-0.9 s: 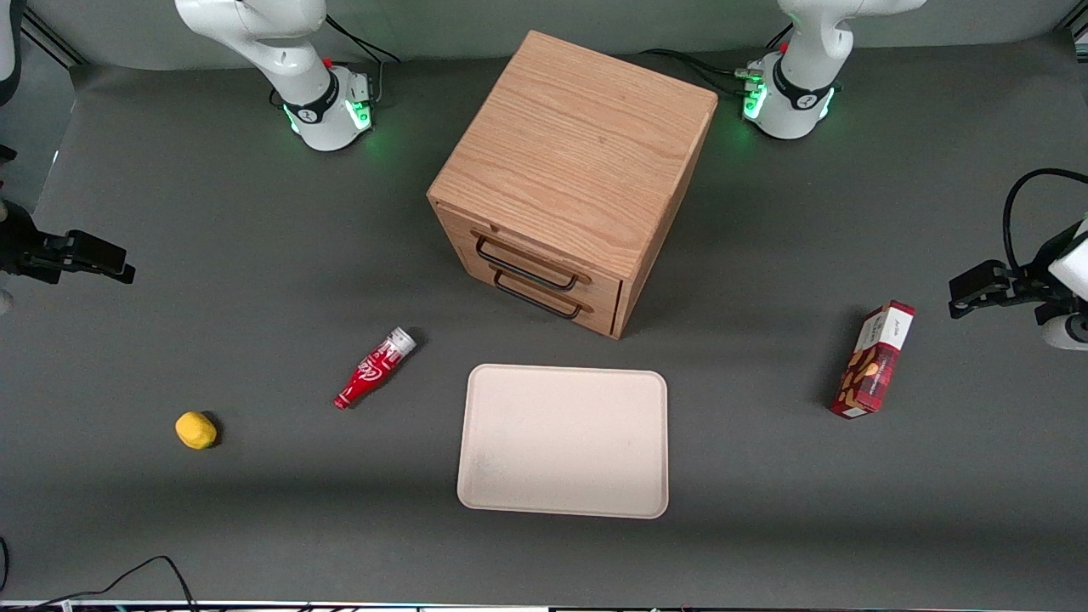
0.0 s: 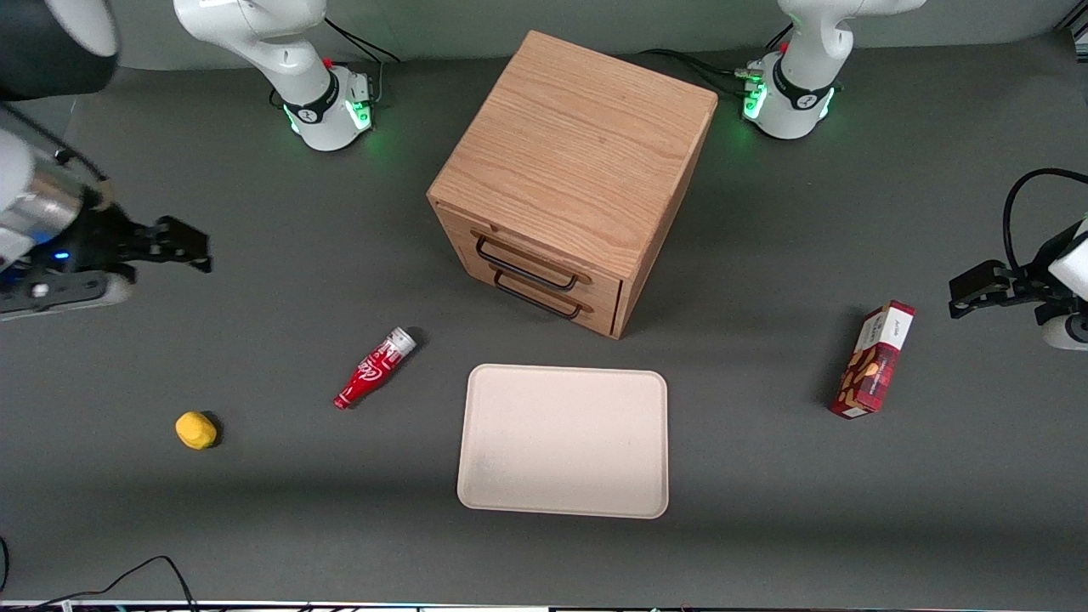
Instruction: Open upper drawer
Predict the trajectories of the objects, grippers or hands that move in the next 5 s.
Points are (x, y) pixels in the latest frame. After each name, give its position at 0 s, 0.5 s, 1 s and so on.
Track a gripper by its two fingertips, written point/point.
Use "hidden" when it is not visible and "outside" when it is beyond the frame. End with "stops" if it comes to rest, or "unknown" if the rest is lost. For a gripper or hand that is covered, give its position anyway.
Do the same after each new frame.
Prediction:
wooden upper drawer with black handle: (559, 187) (559, 187) (559, 187) (559, 187) (559, 187) (559, 187) (557, 191) (546, 214) (524, 257) (504, 297) (492, 324)
gripper: (138, 277)/(207, 266) (277, 249)/(340, 222) (368, 257)/(423, 221) (437, 297)/(476, 249) (469, 319)/(499, 267) (503, 317)/(529, 267) (509, 323)/(534, 274) (492, 354)/(518, 305) (443, 408)/(473, 358) (398, 454)/(435, 404) (386, 464)/(425, 414)

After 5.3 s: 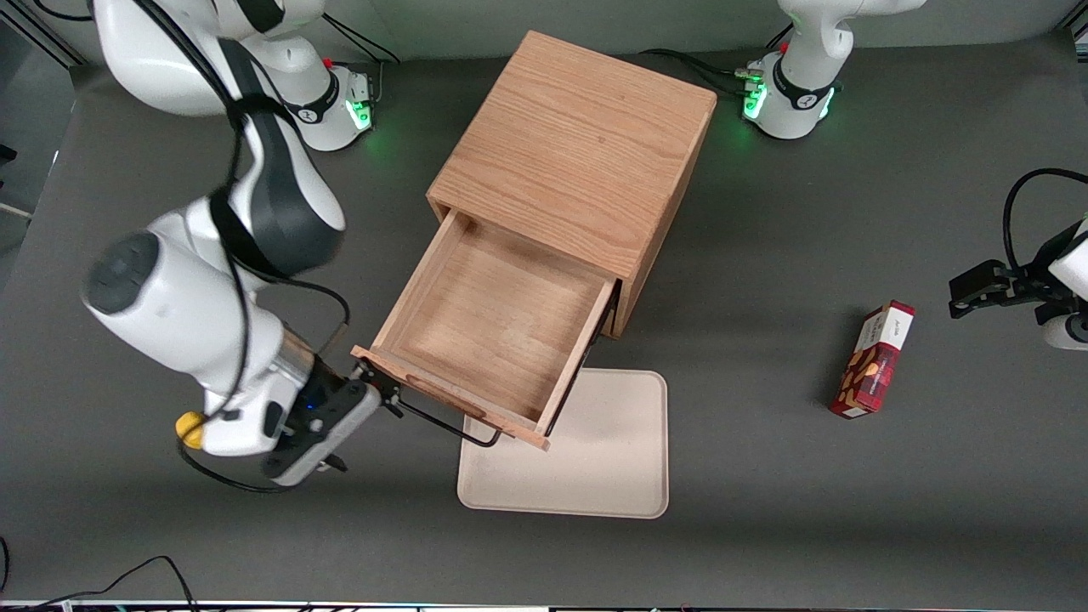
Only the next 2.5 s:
gripper: (346, 466)/(397, 417) (259, 395)/(326, 374) (161, 330)/(222, 339) (144, 288)/(199, 303) (142, 271)/(200, 281) (141, 272)/(200, 280)

